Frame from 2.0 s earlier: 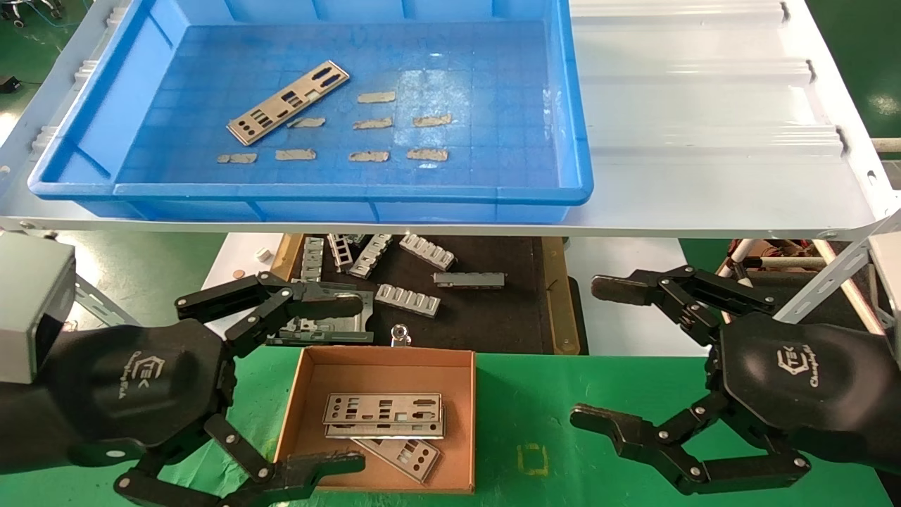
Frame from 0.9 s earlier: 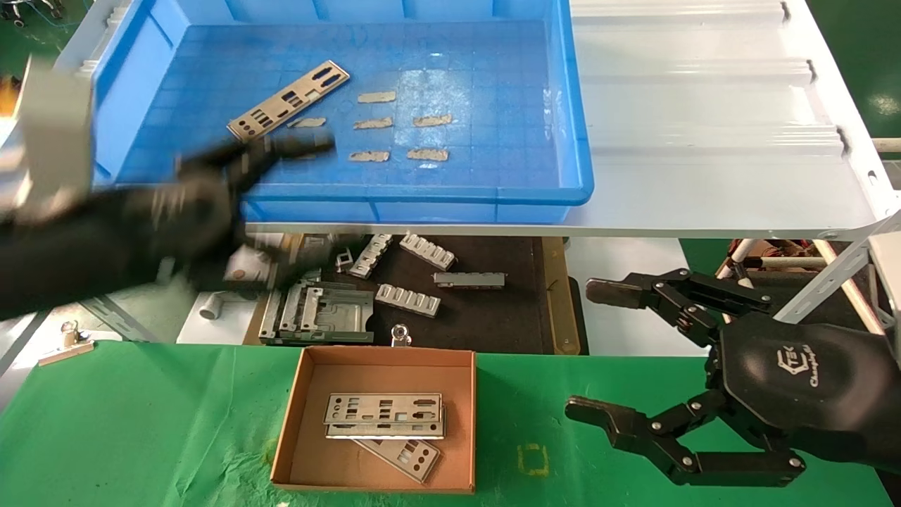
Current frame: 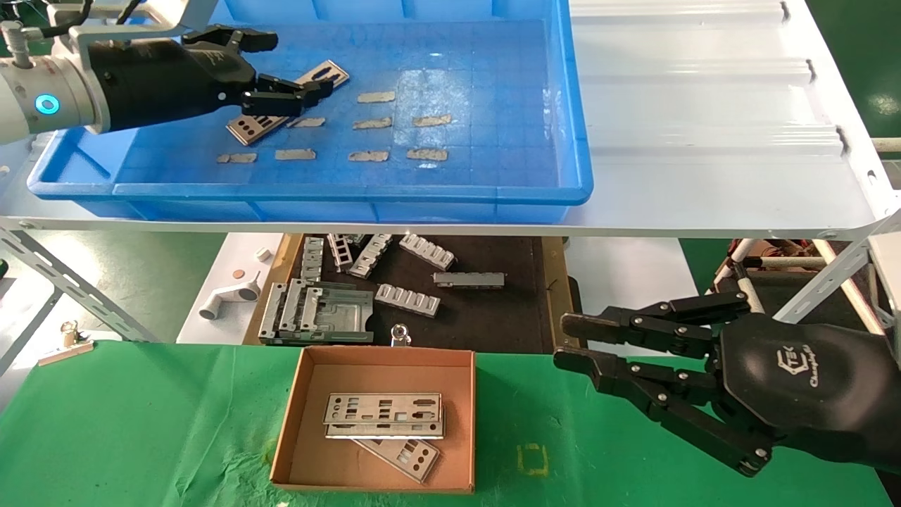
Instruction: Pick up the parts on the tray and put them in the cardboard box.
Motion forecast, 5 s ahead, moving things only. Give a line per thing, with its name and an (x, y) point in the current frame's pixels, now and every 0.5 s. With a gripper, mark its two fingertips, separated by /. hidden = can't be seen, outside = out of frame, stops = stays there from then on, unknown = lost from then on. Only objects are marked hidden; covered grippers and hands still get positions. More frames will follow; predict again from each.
silver metal I/O shield plate: (289, 103) (289, 103) (289, 103) (289, 97) (288, 73) (310, 128) (338, 299) (364, 424) (372, 424) stops
left gripper: (277, 39)/(334, 86) (282, 54)/(335, 94) (294, 67)/(334, 97) (303, 63)/(330, 83) (307, 37)/(331, 63) (347, 90)/(357, 142) (380, 270)/(379, 335) (400, 405)/(396, 450) (409, 405)/(407, 446) (409, 386)/(409, 439) (414, 363)/(418, 445)

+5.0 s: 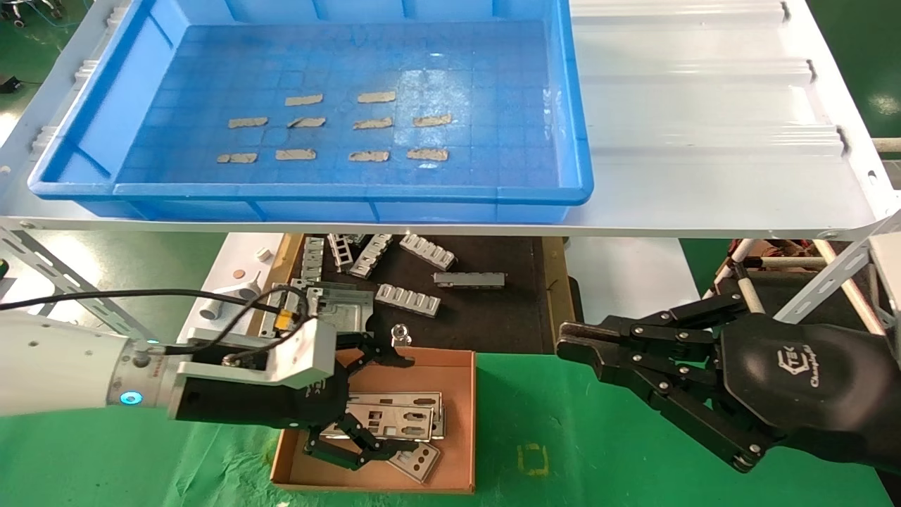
left gripper: (414, 363)/(418, 445) (408, 331)/(422, 428) (396, 308)/(408, 420) (372, 308)/(377, 455) (359, 308)/(359, 472) (362, 306)/(363, 464) stops
right gripper: (560, 331)/(558, 349) (566, 311)/(555, 372) (583, 292)/(563, 403) (589, 288)/(568, 411) stops

